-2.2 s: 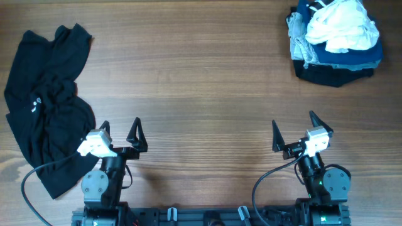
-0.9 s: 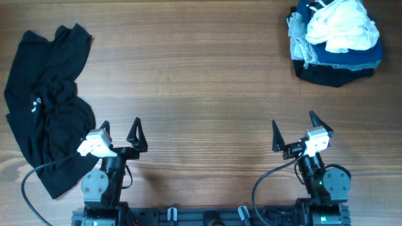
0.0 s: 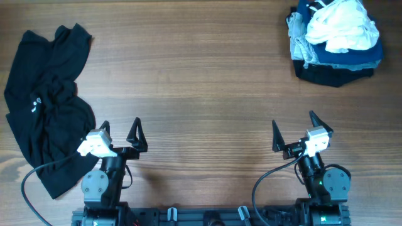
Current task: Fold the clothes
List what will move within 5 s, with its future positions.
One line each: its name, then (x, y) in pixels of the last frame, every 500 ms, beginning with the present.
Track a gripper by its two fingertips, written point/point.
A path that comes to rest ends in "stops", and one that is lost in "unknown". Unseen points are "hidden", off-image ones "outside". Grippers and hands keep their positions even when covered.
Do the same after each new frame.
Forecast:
robot's left gripper: (108, 121)/(137, 119) (108, 121)/(137, 119) (108, 121)/(137, 119) (108, 121)/(137, 119) (108, 121)/(137, 119) (110, 122)/(139, 119) (99, 109)/(132, 102) (107, 101)/(138, 92) (86, 126)/(109, 111) (81, 136)/(99, 124) (88, 135)/(97, 129)
robot's right gripper: (275, 121)/(309, 112) (275, 121)/(309, 112) (275, 121)/(309, 112) (275, 121)/(309, 112) (275, 121)/(309, 112) (273, 120)/(308, 108) (270, 91)/(303, 74) (249, 59)/(269, 51) (244, 65)/(260, 65) (245, 68)/(264, 68) (248, 69)/(268, 70)

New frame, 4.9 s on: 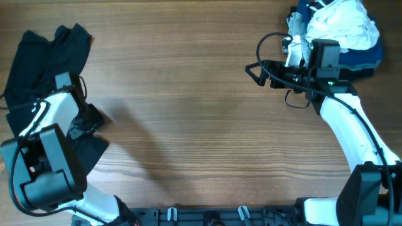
black polo shirt: (49, 108) (67, 98) (122, 73) (171, 54) (169, 52) (167, 51) (171, 52) (178, 53) (202, 47) (124, 104) (111, 105)
robot's left gripper: (85, 137)/(97, 128) (117, 115)/(117, 115) (168, 32)/(169, 32) outside outside outside outside outside outside (38, 15)/(38, 15) outside
robot's right gripper: (247, 69)/(267, 70) (248, 68)/(268, 70) (251, 64)/(271, 64) (254, 59)/(275, 56) (215, 70)/(234, 62) (181, 68)/(206, 62) (206, 56)/(206, 56) (228, 50)/(229, 50) (265, 45)/(266, 45) (323, 73)/(323, 73) (283, 58)/(284, 58)

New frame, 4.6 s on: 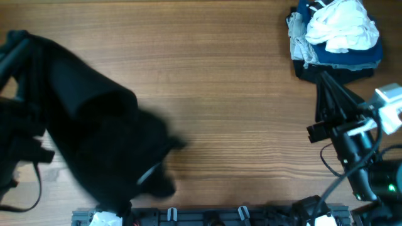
black polo shirt: (95, 124) (114, 100) (148, 72) (150, 73) (152, 75) (156, 71) (173, 65) (185, 74) (180, 91) (188, 89) (193, 88)
robot's left gripper: (37, 29)/(37, 29) outside outside outside outside outside outside (84, 23)/(85, 23) (109, 8)/(109, 8) (149, 0)/outside (138, 8)/(169, 3)
robot's right gripper: (319, 73)/(319, 73) (279, 58)/(279, 58) (229, 64)/(247, 54) (196, 88)/(210, 73) (176, 87)/(190, 67) (171, 72)/(173, 70) (236, 43)/(236, 43) (277, 66)/(278, 66) (244, 47)/(244, 47) (236, 28)/(236, 28) (245, 22)/(273, 21)

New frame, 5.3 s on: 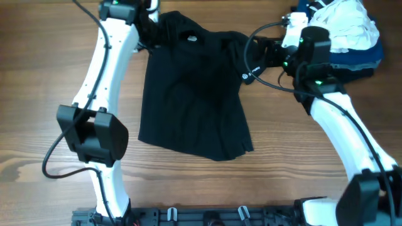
black polo shirt: (195, 88) (196, 88) (196, 88) (196, 87) (195, 85) (190, 81) (188, 80) (188, 80) (184, 68) (164, 74) (119, 97)
robot's left gripper: (151, 44)/(179, 41) (218, 90)/(241, 96) (241, 133)/(261, 140) (235, 135)/(252, 139) (239, 135)/(239, 135) (195, 116)/(196, 116) (186, 107)/(187, 107) (184, 104)/(184, 105) (137, 72)/(137, 72) (84, 19)/(84, 19) (44, 28)/(44, 28)
robot's right gripper: (253, 38)/(282, 37) (311, 39)/(336, 53) (312, 40)/(335, 55) (312, 40)/(335, 56) (313, 40)/(336, 56) (286, 37)/(309, 48) (246, 63)/(265, 72) (251, 75)/(252, 76) (265, 55)/(266, 55) (317, 1)/(318, 1) (335, 17)/(335, 17)

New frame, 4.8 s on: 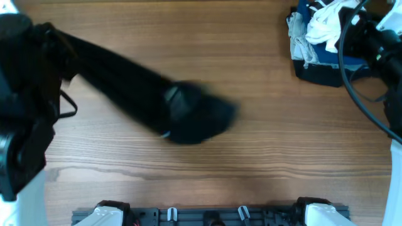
black polo shirt: (143, 92) (82, 104) (152, 64) (195, 50) (175, 60) (171, 62) (175, 62) (184, 69) (189, 93) (189, 99) (188, 99)
robot's left gripper: (42, 28)/(42, 28) (64, 11)/(64, 11) outside outside outside outside outside (112, 15)/(113, 15) (134, 67)/(134, 67) (122, 82)/(122, 82) (130, 79)/(130, 78)
robot's right gripper: (341, 10)/(342, 10) (312, 21)/(312, 21) (302, 24)/(303, 24) (277, 41)/(278, 41) (191, 94)/(203, 81) (152, 103)/(168, 85) (179, 77)/(179, 76) (246, 69)/(246, 69) (258, 78)/(259, 78) (245, 74)/(245, 74) (229, 83)/(249, 76)

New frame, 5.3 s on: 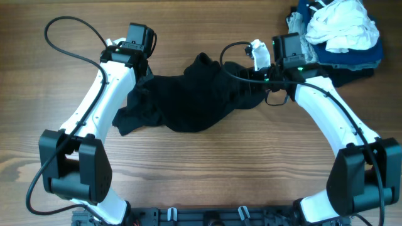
black polo shirt: (188, 99) (188, 99) (188, 99) (188, 99) (190, 77) (207, 79) (218, 73) (220, 45) (214, 23) (200, 29) (198, 35)
robot's left gripper: (130, 79)/(130, 78) (130, 79)/(130, 79) (130, 79)/(130, 79) (130, 79)/(130, 79) (122, 53)/(122, 53) (52, 40)/(53, 40) (42, 47)/(42, 47) outside outside (91, 20)/(92, 20) (67, 21)/(67, 21)
robot's right gripper: (228, 83)/(247, 78) (231, 71)/(252, 67) (231, 69)/(250, 66) (239, 69)/(240, 69) (270, 39)/(270, 39) (353, 33)/(353, 33) (355, 38)/(355, 38) outside outside (296, 1)/(297, 1) (331, 16)/(331, 16)

